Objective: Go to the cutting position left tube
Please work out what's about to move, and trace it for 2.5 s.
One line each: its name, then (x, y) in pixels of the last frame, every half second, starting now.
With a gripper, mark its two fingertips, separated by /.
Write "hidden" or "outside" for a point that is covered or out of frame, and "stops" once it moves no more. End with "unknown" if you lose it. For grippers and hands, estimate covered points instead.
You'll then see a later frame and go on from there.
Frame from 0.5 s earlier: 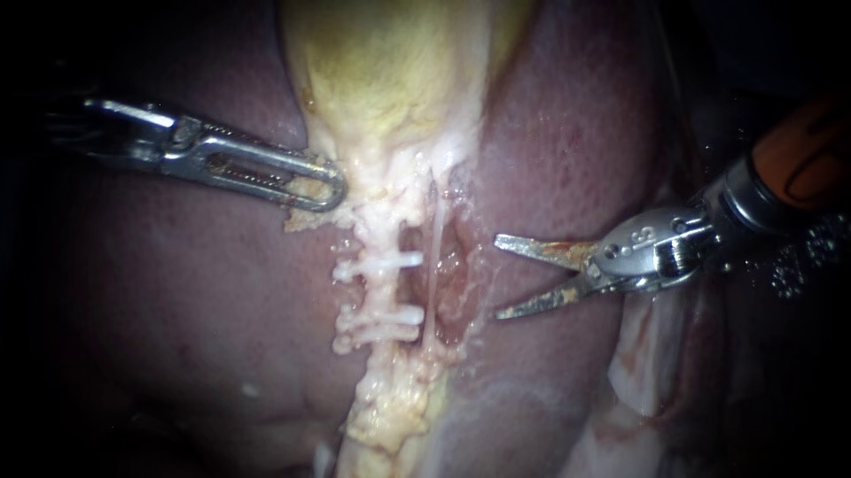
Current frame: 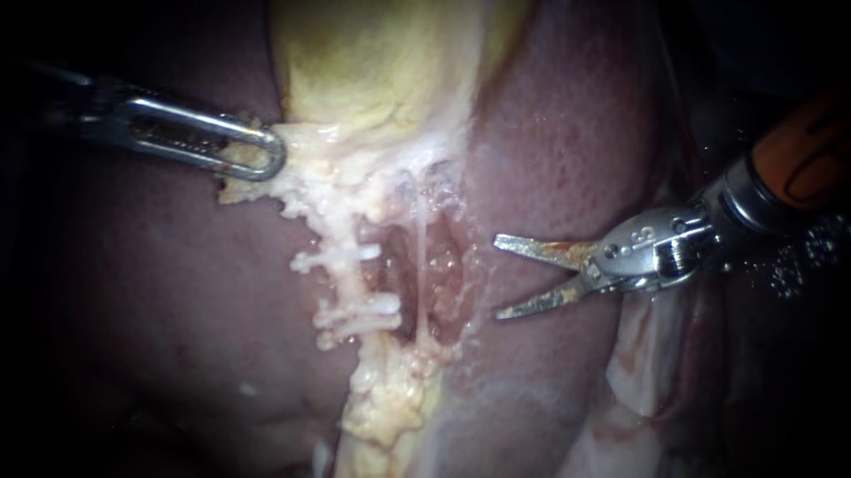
pale duct with white clips: (348, 274) (346, 275) (348, 276) (348, 276) (338, 276) (321, 280)
right gripper: (495, 240)/(496, 315) (431, 257)/(434, 332) (400, 255)/(401, 326) (359, 262)/(364, 331) (293, 270)/(299, 335) (256, 275)/(259, 342)

